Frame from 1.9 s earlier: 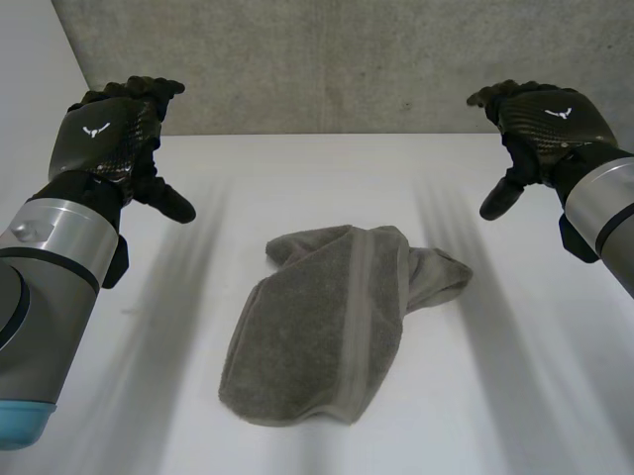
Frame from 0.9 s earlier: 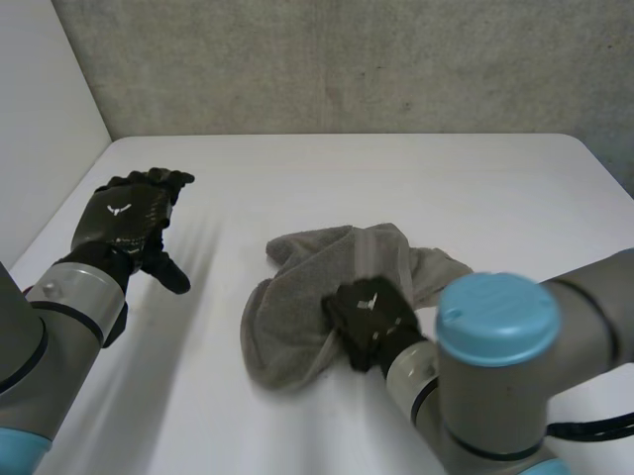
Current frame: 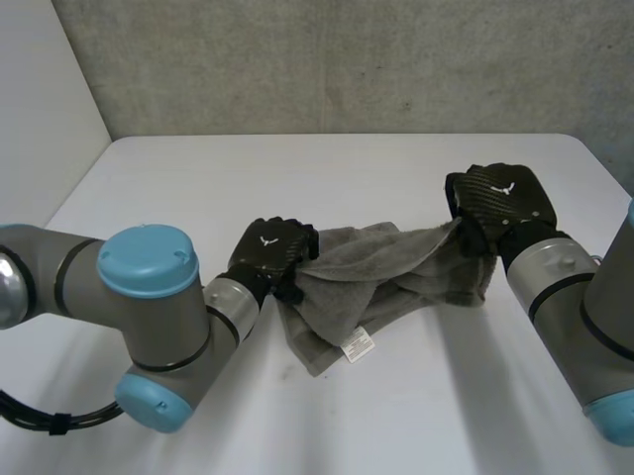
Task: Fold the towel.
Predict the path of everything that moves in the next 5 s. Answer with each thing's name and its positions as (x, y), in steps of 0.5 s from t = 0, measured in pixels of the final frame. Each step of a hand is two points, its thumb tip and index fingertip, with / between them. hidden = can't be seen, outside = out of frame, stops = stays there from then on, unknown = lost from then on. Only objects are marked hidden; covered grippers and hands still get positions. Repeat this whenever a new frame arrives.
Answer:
grey towel: (369, 281) (316, 194) (295, 140) (322, 181) (367, 278) (370, 283) (371, 284) (370, 271) (363, 234) (354, 240) (338, 212)
left robot hand: (297, 298)/(314, 253) (224, 143)/(258, 93) (211, 70)/(236, 31) (238, 151)/(254, 112) (266, 300)/(290, 241) (277, 313)/(299, 256) (282, 325)/(301, 280) (264, 290)/(283, 251) (210, 186)/(235, 145) (180, 175)/(209, 138) (181, 218)/(206, 177)
right robot hand: (470, 249)/(455, 213) (543, 150)/(510, 100) (525, 71)/(501, 31) (485, 113)/(470, 83) (501, 240)/(479, 207) (523, 249)/(506, 220) (524, 254)/(508, 225) (538, 226)/(519, 193) (573, 150)/(546, 106) (543, 151)/(515, 109) (511, 204)/(487, 167)

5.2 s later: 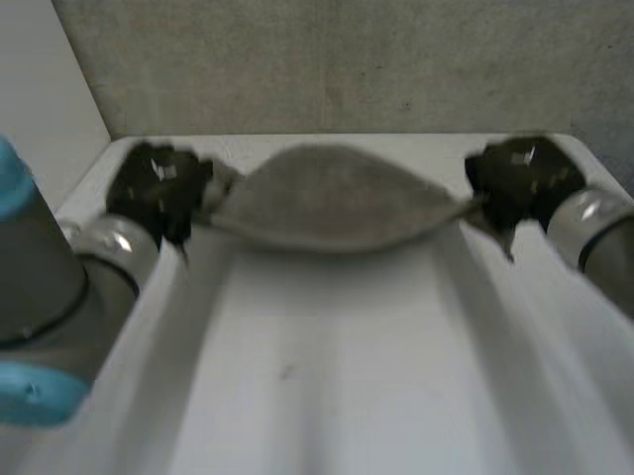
grey towel: (332, 201) (340, 254) (342, 255) (342, 248) (346, 262) (351, 289) (348, 279) (345, 284) (345, 284) (401, 290) (426, 294)
left robot hand: (181, 236)/(205, 193) (226, 310)/(246, 277) (220, 329)/(241, 295) (159, 300)/(170, 260) (114, 284)/(136, 237) (137, 292)/(164, 247) (171, 248)/(186, 204) (160, 236)/(173, 163) (150, 250)/(157, 156) (155, 265)/(161, 172) (156, 267)/(162, 173)
right robot hand: (498, 226)/(475, 190) (510, 289)/(490, 253) (535, 276)/(519, 244) (553, 267)/(536, 235) (581, 270)/(557, 234) (570, 266)/(542, 230) (523, 226)/(500, 179) (527, 243)/(501, 175) (543, 294)/(521, 242) (550, 315)/(529, 285) (369, 289)/(333, 242)

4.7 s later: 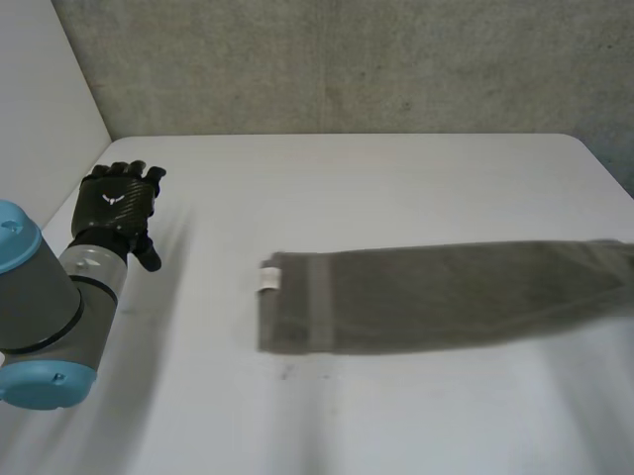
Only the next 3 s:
grey towel: (458, 296) (404, 293) (384, 297) (372, 301) (359, 306) stops
left robot hand: (155, 266)/(160, 172) (157, 268)/(163, 173) (160, 270)/(166, 175) (180, 250)/(191, 149) (201, 230)/(215, 122) (291, 316)/(304, 221) (289, 286)/(298, 186)
right robot hand: outside (369, 289)/(333, 242) (414, 311)/(375, 226) (384, 314)/(340, 238) (355, 318)/(304, 250) (405, 323)/(373, 244) (422, 269)/(392, 180)

